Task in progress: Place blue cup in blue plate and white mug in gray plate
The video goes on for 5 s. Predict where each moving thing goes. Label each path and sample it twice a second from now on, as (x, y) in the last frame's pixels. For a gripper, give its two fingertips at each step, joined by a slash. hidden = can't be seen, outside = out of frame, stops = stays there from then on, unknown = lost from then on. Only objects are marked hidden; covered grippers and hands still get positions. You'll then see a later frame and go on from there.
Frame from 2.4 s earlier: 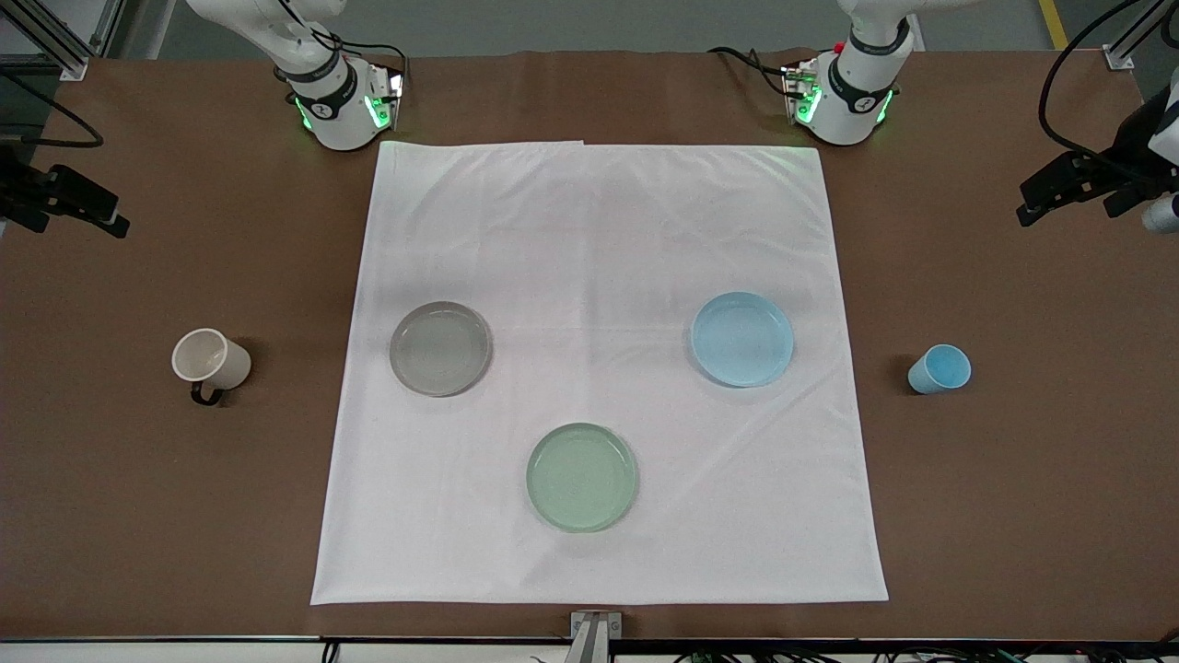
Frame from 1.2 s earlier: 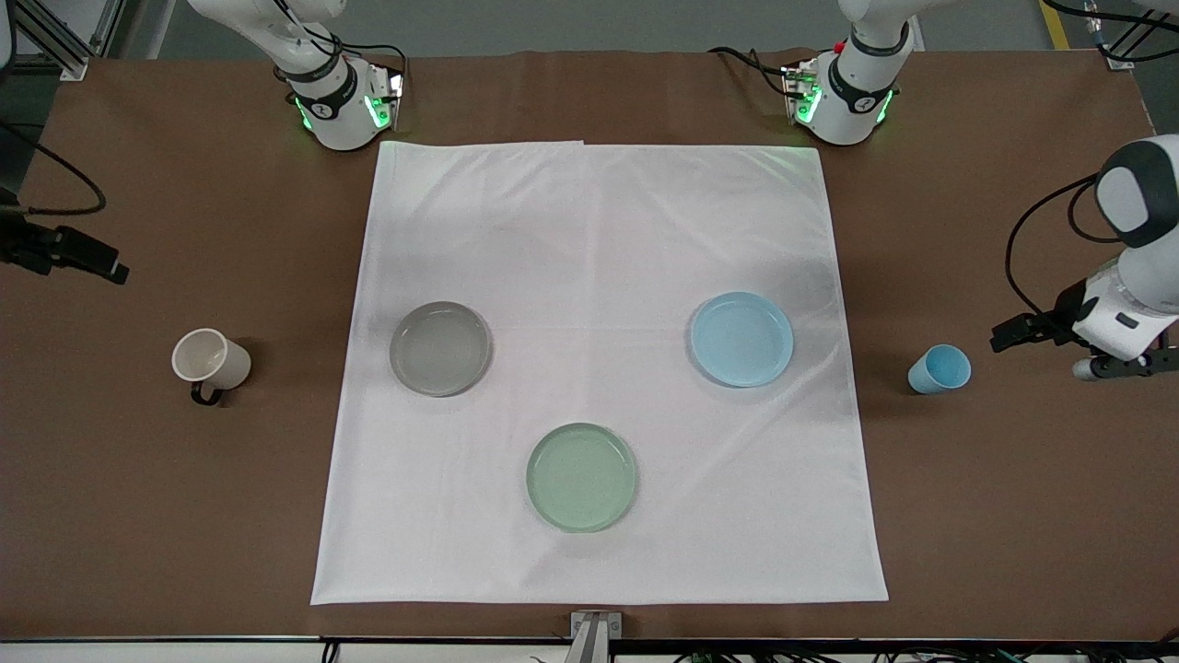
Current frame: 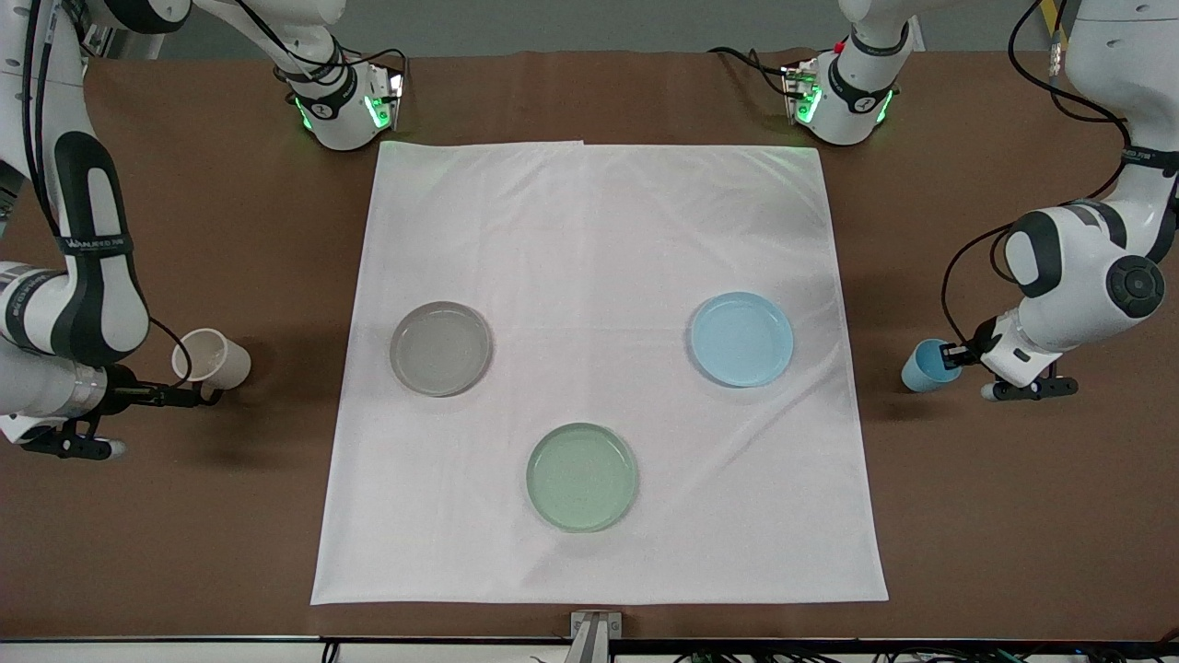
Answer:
blue cup: (930, 367) (867, 355) (804, 344) (742, 333) stops
white mug with black handle: (212, 363) (212, 363) (212, 363) (212, 363) (212, 363) (213, 362) (226, 352) (259, 337) (334, 326) (381, 335) (421, 343)
robot's left gripper: (948, 364)/(949, 364) (854, 328)/(855, 328) (767, 324)/(772, 323) (765, 345)/(804, 332) (894, 356)/(954, 333) (1006, 304)/(1084, 297) (1038, 228)/(1119, 225) (1028, 228)/(1107, 226) stops
robot's right gripper: (142, 392)/(193, 399) (169, 388)/(209, 394) (183, 385)/(214, 389) (190, 387)/(211, 388) (192, 390)/(208, 391) (196, 390)/(206, 391) (198, 394)/(209, 391) (270, 368)/(279, 360) (393, 332)/(399, 323) (444, 338)/(447, 327) (458, 346)/(460, 336)

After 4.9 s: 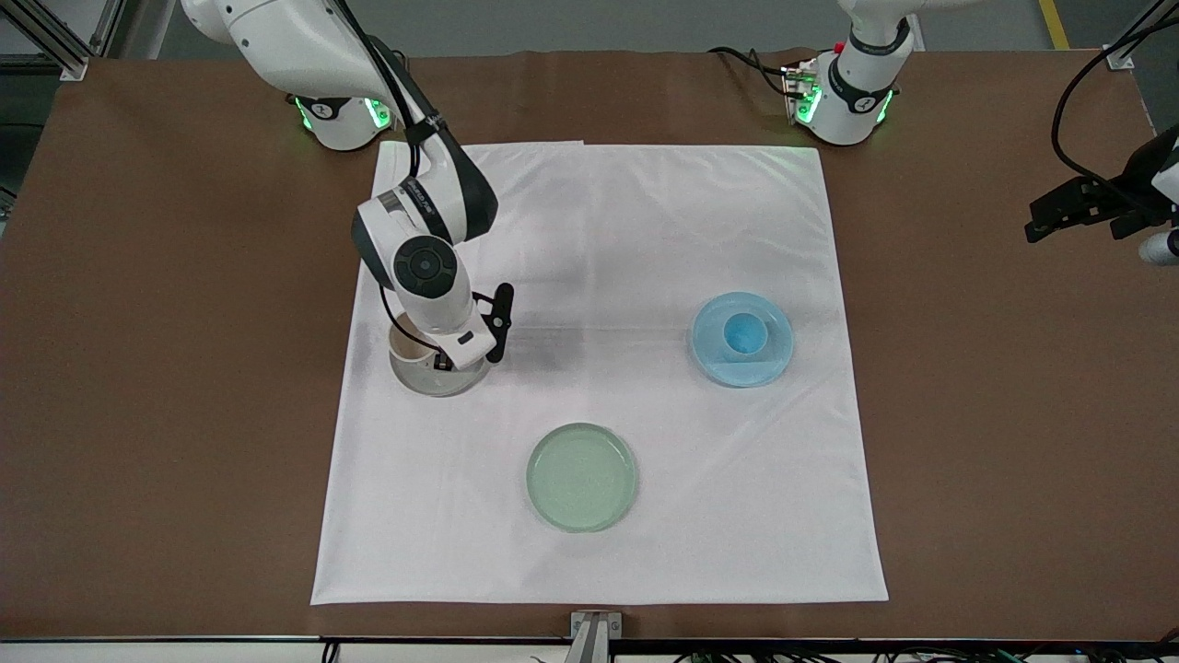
robot's left gripper: (1032, 235)/(1110, 232) (1032, 240)/(1110, 237) (1026, 245)/(1104, 243) (1022, 247)/(1100, 245) (1022, 247)/(1099, 246) (1021, 247)/(1099, 246) (1020, 247)/(1098, 246) (994, 242)/(1070, 241) (985, 225)/(1062, 222) (988, 218)/(1065, 215) (994, 219)/(1072, 216)
robot's right gripper: (453, 347)/(455, 337) (463, 346)/(464, 336) (464, 350)/(465, 341) (460, 353)/(462, 339) (459, 368)/(465, 321) (422, 332)/(435, 275) (249, 319)/(288, 258) (135, 316)/(205, 271) (46, 303)/(128, 291) (26, 272)/(107, 272) (33, 241)/(112, 246)

